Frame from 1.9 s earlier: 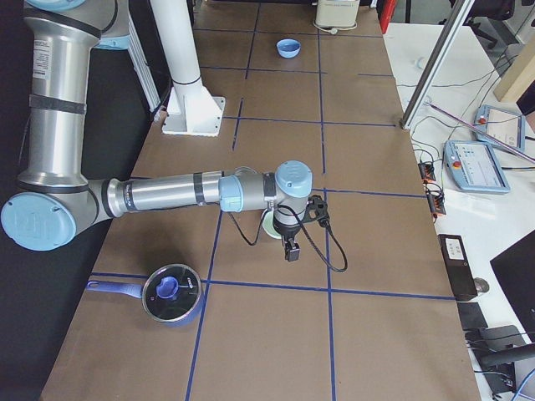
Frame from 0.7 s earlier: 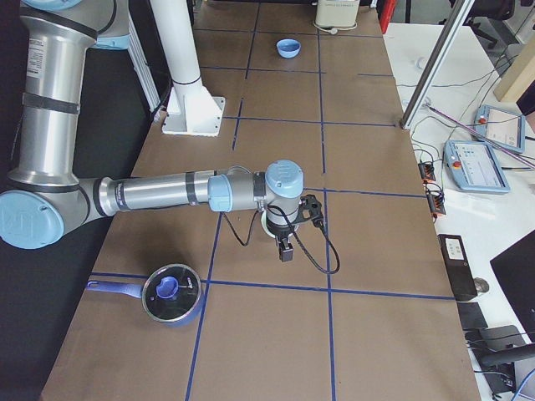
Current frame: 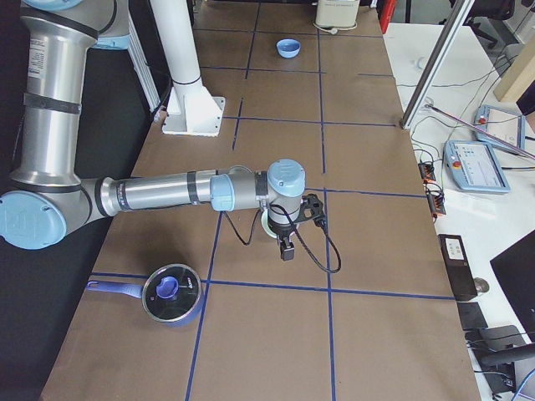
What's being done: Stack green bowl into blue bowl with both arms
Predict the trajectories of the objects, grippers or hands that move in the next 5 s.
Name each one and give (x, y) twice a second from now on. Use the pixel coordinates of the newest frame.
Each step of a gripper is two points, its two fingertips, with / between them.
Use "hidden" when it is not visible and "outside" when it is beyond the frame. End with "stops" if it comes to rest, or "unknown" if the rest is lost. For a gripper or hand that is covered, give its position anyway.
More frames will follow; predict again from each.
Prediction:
blue bowl: (288, 48) (289, 50) (289, 52) (291, 57) (300, 82) (292, 97) (284, 113) stops
robot's left gripper: (287, 3)/(285, 9) (291, 32)/(291, 37) (290, 46)/(290, 52) (295, 54)/(295, 56) (296, 83)/(296, 83) (287, 103)/(287, 103) (281, 108)/(281, 109) (280, 106)/(281, 107) (283, 90)/(286, 94) (286, 66)/(291, 70) (286, 63)/(292, 67)
robot's right gripper: (277, 230)/(285, 257) (276, 230)/(284, 256) (276, 229)/(283, 255) (276, 229)/(283, 255) (276, 228)/(283, 254) (276, 227)/(284, 253) (277, 225)/(286, 251) (278, 225)/(286, 251) (279, 223)/(285, 249) (290, 223)/(290, 247) (289, 228)/(288, 245)

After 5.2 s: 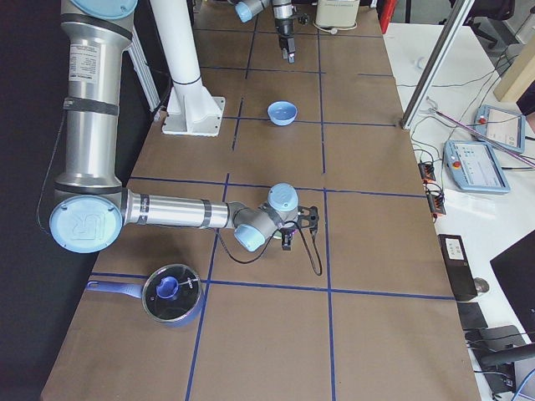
green bowl: (279, 224) (289, 175) (298, 126) (295, 104) (289, 98) (286, 101) (284, 106) (283, 111) stops
robot's left gripper: (287, 62)/(292, 66) (288, 46)/(289, 51) (291, 25)/(289, 31) (290, 23)/(289, 29) (290, 23)/(289, 29) (290, 23)/(289, 29) (290, 23)/(289, 29) (290, 23)/(289, 29) (291, 16)/(288, 23) outside/(290, 6) outside/(289, 0)
robot's right gripper: (288, 230)/(288, 241) (292, 204)/(292, 206) (296, 136)/(296, 138) (288, 109)/(288, 110) (281, 112)/(280, 113) (281, 114)/(281, 115) (280, 117)/(279, 118) (282, 109)/(277, 120) (286, 114)/(281, 132) (296, 154)/(296, 175) (287, 217)/(293, 243)

